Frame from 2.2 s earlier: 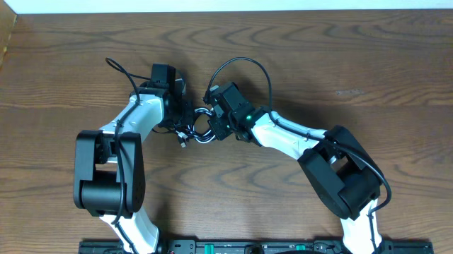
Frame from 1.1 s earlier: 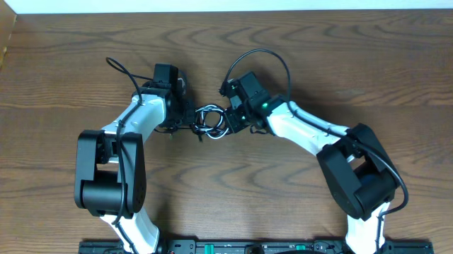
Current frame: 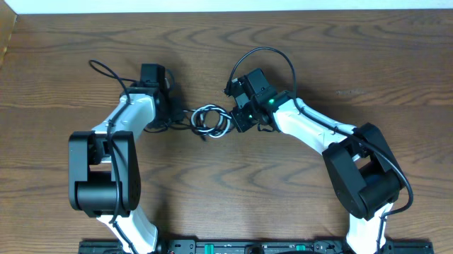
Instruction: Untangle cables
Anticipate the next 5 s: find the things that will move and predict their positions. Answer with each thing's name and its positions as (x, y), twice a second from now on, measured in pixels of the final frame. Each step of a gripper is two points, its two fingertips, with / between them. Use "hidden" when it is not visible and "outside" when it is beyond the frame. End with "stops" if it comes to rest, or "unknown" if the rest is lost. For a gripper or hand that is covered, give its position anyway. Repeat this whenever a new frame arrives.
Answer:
robot's left gripper: (168, 118)/(179, 115) (164, 118)/(176, 114) (164, 118)/(178, 113) (164, 118)/(179, 112) (164, 118)/(179, 111) (164, 118)/(179, 111) (164, 118)/(179, 111) (162, 118)/(188, 106) (162, 118)/(188, 105) (175, 115)/(176, 115) (181, 114)/(182, 113)
robot's right gripper: (234, 117)/(234, 117) (233, 116)/(240, 112) (224, 120)/(247, 105) stops

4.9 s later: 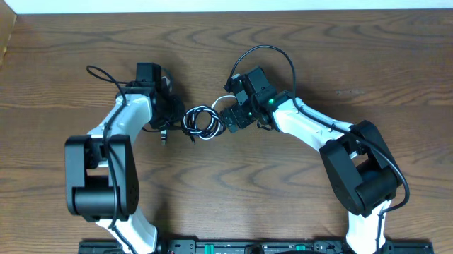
white cable: (208, 119) (208, 119) (208, 117) (207, 115) (207, 115) (207, 114) (207, 113) (207, 112) (206, 112) (202, 112) (198, 111)
robot's left gripper: (181, 114)/(182, 114) (185, 121)/(191, 119) (187, 119)/(193, 118) (191, 117)/(192, 116) (191, 117)/(192, 116) (191, 116)/(192, 116) (191, 116)/(192, 116) (191, 116)/(192, 116) (191, 116)/(192, 116) (190, 116)/(192, 116) (183, 118)/(194, 115)
robot's right gripper: (222, 119)/(246, 104) (222, 118)/(246, 103) (222, 118)/(244, 105) (216, 121)/(232, 112) (218, 116)/(229, 109) (223, 115)/(234, 109) (222, 115)/(235, 108) (221, 114)/(234, 108) (221, 112)/(232, 107) (217, 110)/(231, 104) (213, 111)/(239, 98)

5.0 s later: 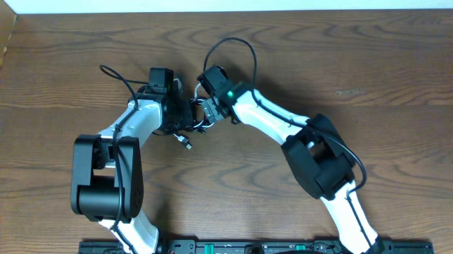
black cable: (194, 117) (189, 118) (183, 117) (173, 112) (178, 112) (188, 112) (189, 112) (192, 111) (192, 111) (191, 108) (187, 106)
white cable: (198, 111) (193, 111) (190, 107) (177, 102) (184, 102) (197, 105) (198, 104) (200, 103) (200, 102) (197, 98) (193, 96)
robot's left gripper: (183, 118)/(194, 115) (175, 116)/(188, 113) (162, 118)/(179, 114) (142, 121)/(159, 114) (159, 113)/(174, 109) (171, 111)/(186, 109) (172, 111)/(187, 109) (172, 111)/(187, 109) (172, 111)/(187, 109) (172, 111)/(187, 109) (164, 114)/(180, 111)
robot's right gripper: (213, 111)/(239, 98) (207, 114)/(234, 101) (213, 112)/(240, 102) (228, 103)/(257, 98) (209, 108)/(234, 96) (206, 112)/(230, 96) (208, 107)/(232, 92) (212, 105)/(234, 90) (212, 104)/(234, 88) (208, 95)/(230, 80) (210, 94)/(233, 81)

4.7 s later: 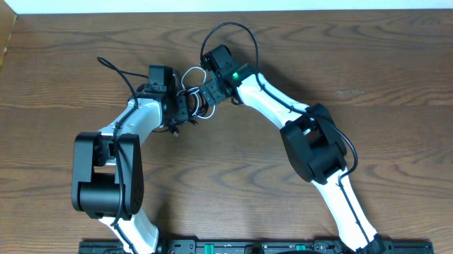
black cable: (190, 107) (186, 105) (184, 106) (175, 110) (186, 111) (201, 106) (205, 105) (205, 112) (200, 113) (195, 115) (199, 119)
white cable: (195, 95) (192, 96) (188, 99) (181, 101) (195, 103) (202, 108) (204, 109) (202, 115) (199, 115) (197, 115) (197, 120)
robot's left gripper: (169, 112)/(185, 110) (161, 115)/(176, 111) (150, 118)/(167, 112) (146, 120)/(158, 113) (166, 114)/(167, 114) (177, 104)/(178, 104) (180, 103)/(181, 103) (179, 104)/(179, 103) (167, 109)/(168, 108) (172, 106)/(172, 106) (172, 108)/(173, 107)
robot's right gripper: (209, 94)/(231, 80) (211, 95)/(235, 83) (212, 99)/(236, 89) (209, 102)/(234, 93) (226, 101)/(251, 92) (216, 99)/(234, 95) (218, 98)/(227, 98) (223, 112)/(223, 112) (241, 120)/(241, 120) (221, 116)/(229, 110) (224, 124)/(224, 124)

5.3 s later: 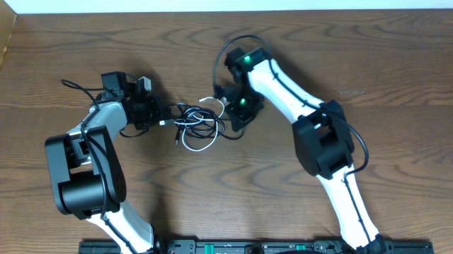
black cable: (201, 122) (211, 119) (220, 116) (219, 108) (215, 104) (220, 94) (209, 99) (198, 103) (195, 104) (193, 103) (194, 100)
white cable: (197, 123) (200, 121) (203, 118) (205, 109) (204, 104) (212, 96) (202, 99) (192, 102) (190, 101) (189, 100) (190, 97)
robot's left gripper: (167, 110)/(168, 109) (161, 114)/(162, 113) (158, 116)/(158, 115) (168, 103)/(168, 103) (183, 97)/(184, 97) (185, 96)/(185, 96) (185, 96)/(185, 96) (185, 97)/(185, 97) (183, 97)/(184, 97) (179, 98)/(180, 98) (174, 107)/(180, 105)
robot's right gripper: (235, 130)/(235, 130) (268, 116)/(268, 116) (294, 110)/(294, 110) (273, 103)/(273, 103) (256, 103)/(256, 103) (251, 73)/(251, 73) (250, 82)/(250, 82) (233, 88)/(233, 88) (222, 89)/(222, 89) (221, 89)/(221, 89) (219, 92)/(219, 92)

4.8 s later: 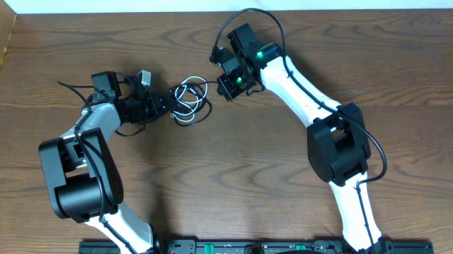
black cable: (193, 101) (195, 99) (199, 99) (214, 106) (220, 108) (222, 109) (222, 109) (222, 109) (222, 109) (222, 108) (227, 106)
white cable: (190, 99) (191, 95) (193, 95) (205, 103) (211, 106) (213, 107) (213, 107) (213, 107) (213, 107) (214, 107) (219, 105)
robot's left gripper: (172, 103)/(176, 101) (175, 109)/(182, 107) (178, 108)/(180, 108) (190, 106)/(191, 106) (200, 107)/(201, 107) (200, 107)/(201, 107) (200, 107)/(201, 107) (200, 107)/(201, 107) (200, 107)/(201, 107) (201, 107)/(202, 107) (196, 107)/(200, 107)
robot's right gripper: (219, 92)/(219, 92) (219, 92)/(219, 92) (218, 94)/(220, 93) (213, 89)/(220, 87) (213, 94)/(217, 94) (217, 84)/(222, 85) (215, 84)/(220, 86) (216, 87)/(223, 90) (210, 88)/(215, 91) (217, 89)/(217, 89) (224, 84)/(224, 84)

